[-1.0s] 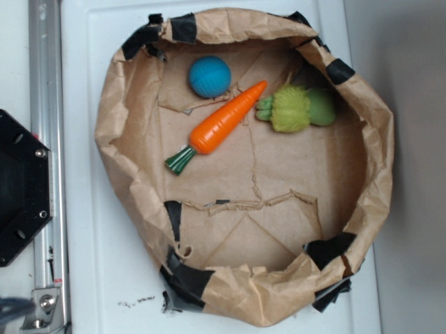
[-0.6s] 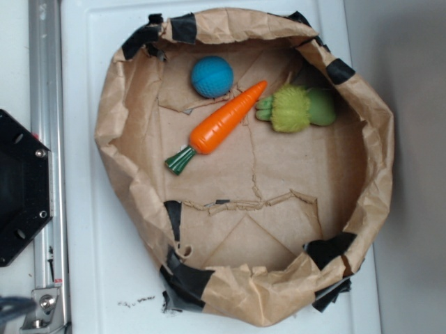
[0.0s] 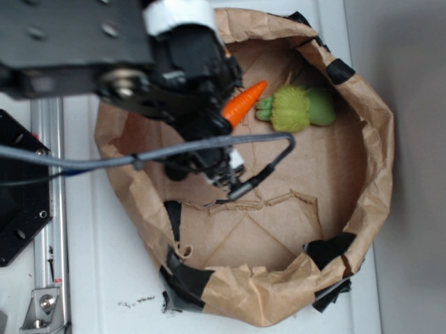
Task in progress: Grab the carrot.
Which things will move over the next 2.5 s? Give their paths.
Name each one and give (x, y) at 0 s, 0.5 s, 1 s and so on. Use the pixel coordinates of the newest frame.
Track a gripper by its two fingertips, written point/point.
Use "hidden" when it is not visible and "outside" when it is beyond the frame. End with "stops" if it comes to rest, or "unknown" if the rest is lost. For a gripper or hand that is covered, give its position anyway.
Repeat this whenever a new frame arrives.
orange toy carrot: (217, 127) (220, 126) (229, 127) (234, 127) (235, 132) (232, 139)
blue dimpled ball: (212, 77) (212, 77) hidden hidden (226, 73) hidden
robot's right gripper: (178, 89)/(214, 152) (200, 136)/(238, 186) (209, 114)/(244, 160) (224, 108)/(253, 156) (231, 111)/(255, 151) (222, 119)/(243, 164)

